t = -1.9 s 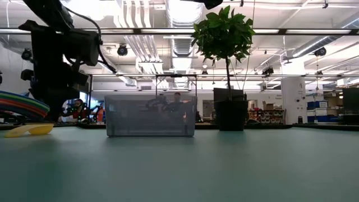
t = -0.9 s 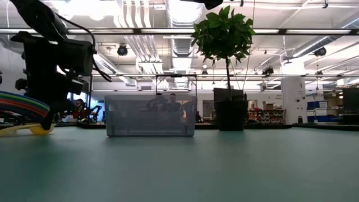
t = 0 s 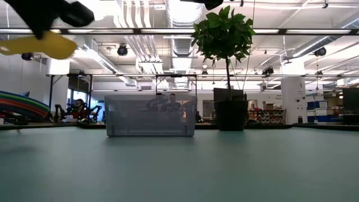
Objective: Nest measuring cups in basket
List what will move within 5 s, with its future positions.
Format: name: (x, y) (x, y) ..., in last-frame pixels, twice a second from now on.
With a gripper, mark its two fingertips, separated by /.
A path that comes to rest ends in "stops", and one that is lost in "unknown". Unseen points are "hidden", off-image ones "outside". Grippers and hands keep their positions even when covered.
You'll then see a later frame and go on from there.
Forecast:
yellow measuring cup: (40, 46) (4, 57) hidden hidden hidden hidden hidden hidden hidden hidden hidden
robot's left gripper: (48, 43)/(48, 43) outside outside outside outside outside outside outside outside outside outside

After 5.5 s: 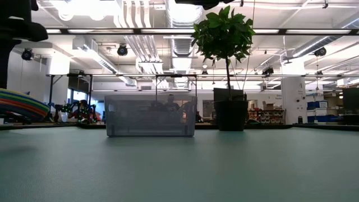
yellow measuring cup: (16, 94) (16, 94) (16, 94) (16, 94) (16, 94) (16, 94) (19, 91) (23, 77) (38, 55) (90, 22) (134, 25)
stack of multicolored measuring cups: (18, 104) (18, 104) (18, 104) (18, 104) (18, 104) (18, 104) (20, 103) (21, 95) (34, 77) (87, 42) (132, 41)
robot's left gripper: outside outside outside outside outside outside outside outside outside (57, 21)/(49, 23) (115, 32)/(110, 34)

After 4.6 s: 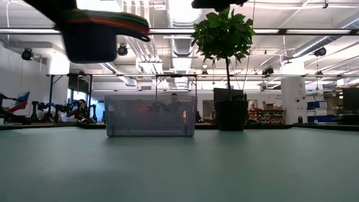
yellow measuring cup: (101, 16) (137, 33) (151, 68) (151, 79) (151, 86) (152, 91) (153, 96) (153, 100) (154, 104) stops
stack of multicolored measuring cups: (98, 35) (136, 48) (150, 81) (149, 93) (150, 99) (151, 105) (152, 110) (152, 113) (153, 117) stops
robot's left gripper: (76, 25)/(69, 28) (119, 43)/(114, 45) (138, 75)/(134, 77) (134, 89)/(129, 91) (137, 94)/(132, 96) (137, 102)/(132, 103) (140, 108)/(134, 110) (140, 111)/(135, 114) (142, 111)/(132, 115) (139, 98)/(129, 101) (135, 60)/(128, 61)

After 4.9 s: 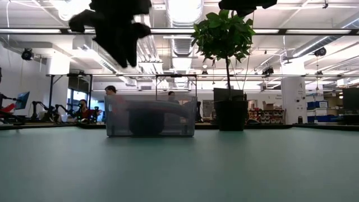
robot's left gripper: (134, 70)/(126, 71) (126, 7)/(121, 6) (99, 1)/outside (86, 13)/(83, 12) (92, 26)/(90, 26) (85, 27)/(83, 27) (88, 34)/(86, 33) stops
robot's right gripper: outside outside outside outside (263, 19)/(262, 19) (277, 27)/(276, 27) (285, 31)/(284, 32) (288, 55)/(287, 55) stops

